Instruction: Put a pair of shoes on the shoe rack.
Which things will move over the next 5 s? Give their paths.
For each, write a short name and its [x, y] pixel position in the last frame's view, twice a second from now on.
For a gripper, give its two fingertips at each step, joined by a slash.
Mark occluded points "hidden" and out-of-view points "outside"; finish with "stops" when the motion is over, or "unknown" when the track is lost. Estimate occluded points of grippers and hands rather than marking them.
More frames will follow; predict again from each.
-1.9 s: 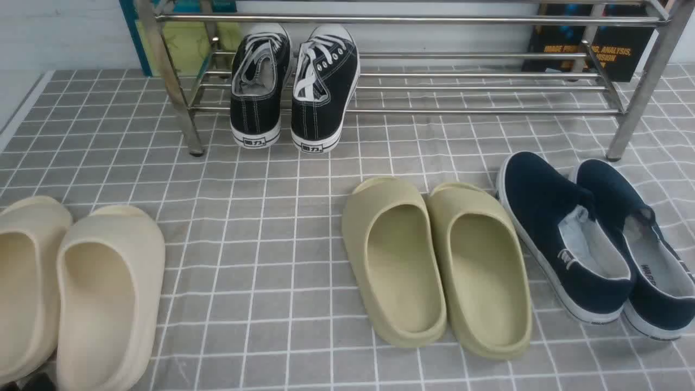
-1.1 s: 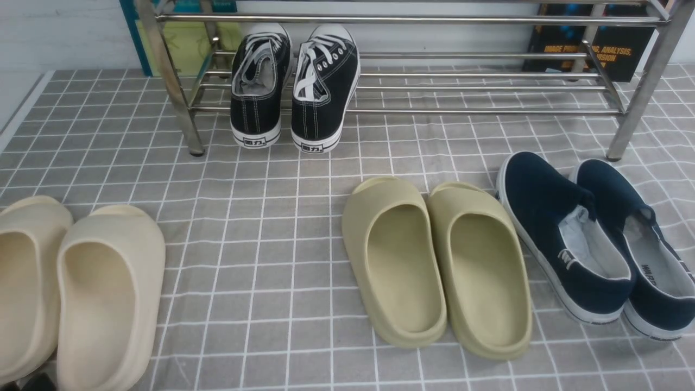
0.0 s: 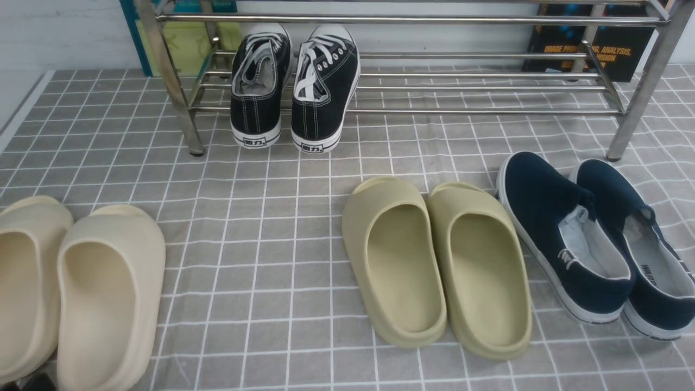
navy slip-on shoe: [566, 237] [566, 237] [566, 237] [566, 237] [566, 237] [568, 220] [572, 151] [519, 116] [495, 91] [484, 82] [483, 84]
robot's right gripper: outside outside outside [672, 273]/[672, 272] [576, 290]/[611, 271] [579, 282]/[582, 280] [570, 186]/[573, 184] [516, 149]/[519, 148] [484, 115]/[487, 113] [492, 96]/[519, 83] [562, 138]/[598, 123]

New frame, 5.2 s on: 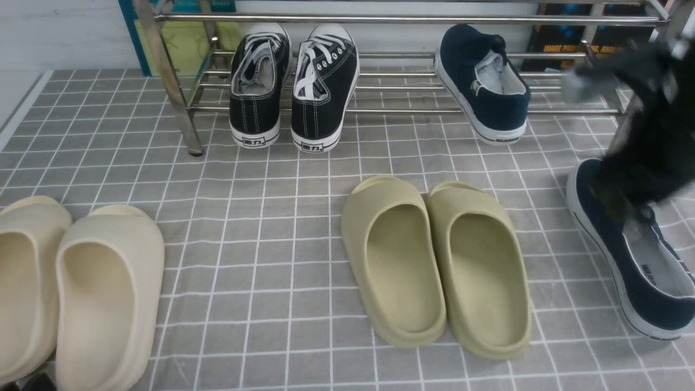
navy slip-on shoe: [635, 249] [635, 249] [635, 229] [623, 140] [574, 93] [548, 83] stops
robot's right gripper: [612, 218]/[651, 202] [628, 293]/[668, 284] [640, 292]/[644, 291] [613, 188]/[616, 188] [556, 132]/[559, 131] [533, 116]/[547, 111] [575, 69]/[602, 60] outside outside outside outside

